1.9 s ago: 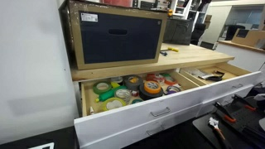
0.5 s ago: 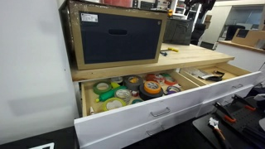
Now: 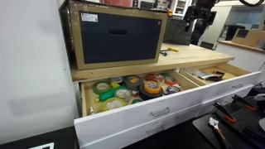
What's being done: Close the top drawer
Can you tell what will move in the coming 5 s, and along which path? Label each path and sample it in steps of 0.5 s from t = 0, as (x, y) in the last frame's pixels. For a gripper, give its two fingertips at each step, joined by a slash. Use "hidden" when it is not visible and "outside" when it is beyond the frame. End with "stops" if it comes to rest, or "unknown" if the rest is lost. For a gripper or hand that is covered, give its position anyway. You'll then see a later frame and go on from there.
white drawer with tape rolls: (140, 103) (140, 103) (140, 103) (140, 103) (140, 103) (140, 103) (140, 103) (139, 102) (135, 97) (131, 91) (128, 85)
gripper: (200, 33)/(186, 31) (200, 50)/(188, 52) (198, 68)/(189, 74) (203, 88)/(200, 91) (200, 94)/(199, 94) (199, 96)/(199, 96) (197, 98)/(197, 98) (189, 95)/(189, 95) (182, 91)/(182, 91) (174, 83)/(174, 83) (168, 76)/(168, 76)

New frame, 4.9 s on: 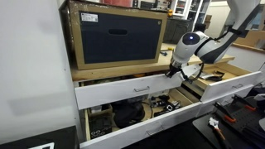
gripper: (170, 77)/(169, 77) (167, 74)/(167, 74) (167, 72)/(167, 72) (167, 74)/(167, 74) (172, 84)/(172, 84) (181, 77)/(181, 77) (192, 62)/(192, 63) (193, 52)/(193, 52) (194, 47)/(193, 47) (193, 37)/(193, 37) (193, 28)/(193, 28)

